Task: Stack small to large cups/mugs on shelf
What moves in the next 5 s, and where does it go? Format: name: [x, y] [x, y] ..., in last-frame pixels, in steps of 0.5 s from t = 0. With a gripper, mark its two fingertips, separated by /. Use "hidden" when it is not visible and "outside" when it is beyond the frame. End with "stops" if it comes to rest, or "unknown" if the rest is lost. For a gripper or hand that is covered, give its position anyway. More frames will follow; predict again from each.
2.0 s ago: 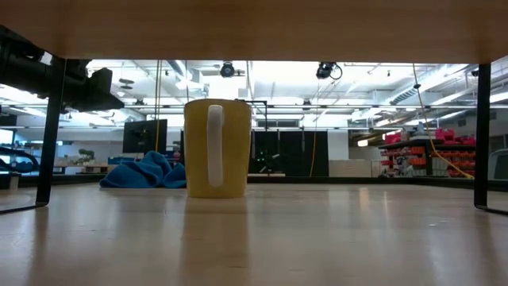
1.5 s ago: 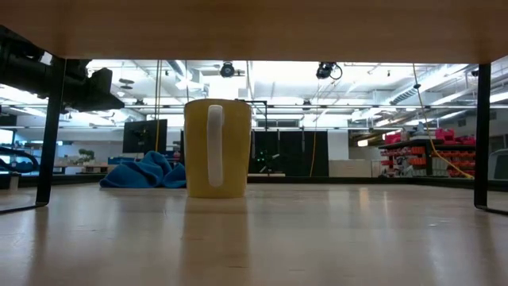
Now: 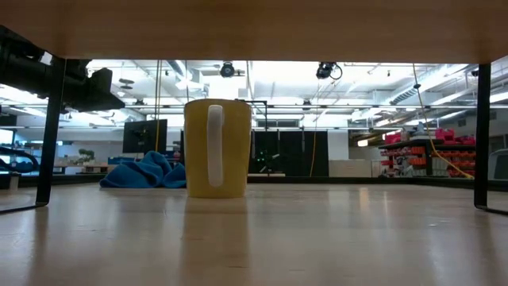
left gripper: [125, 105]/[120, 106] [125, 105]/[120, 106] [125, 105]/[120, 106] [125, 105]/[120, 106] [125, 104]/[120, 106] [126, 99]/[121, 100] [134, 76]/[128, 78] outside outside [153, 66]/[150, 63] [199, 89]/[196, 85]
right gripper: outside outside outside outside [387, 73]/[391, 75] [394, 110]/[398, 112] [397, 116]/[402, 118] [399, 119]/[405, 122] [399, 122]/[405, 124] [400, 128]/[406, 130] [400, 130]/[406, 133]

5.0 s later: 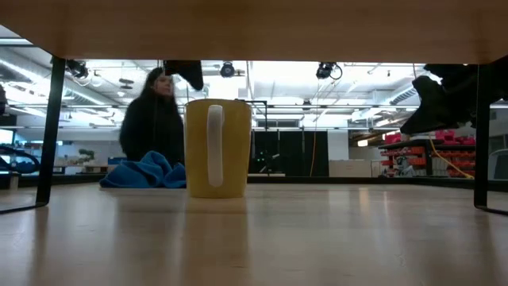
left gripper: [199, 89]/[196, 85] [212, 111]/[204, 108] [208, 118]/[202, 116] [207, 124]/[202, 122] [208, 126]/[204, 124] [206, 125]/[204, 125] outside outside outside outside outside

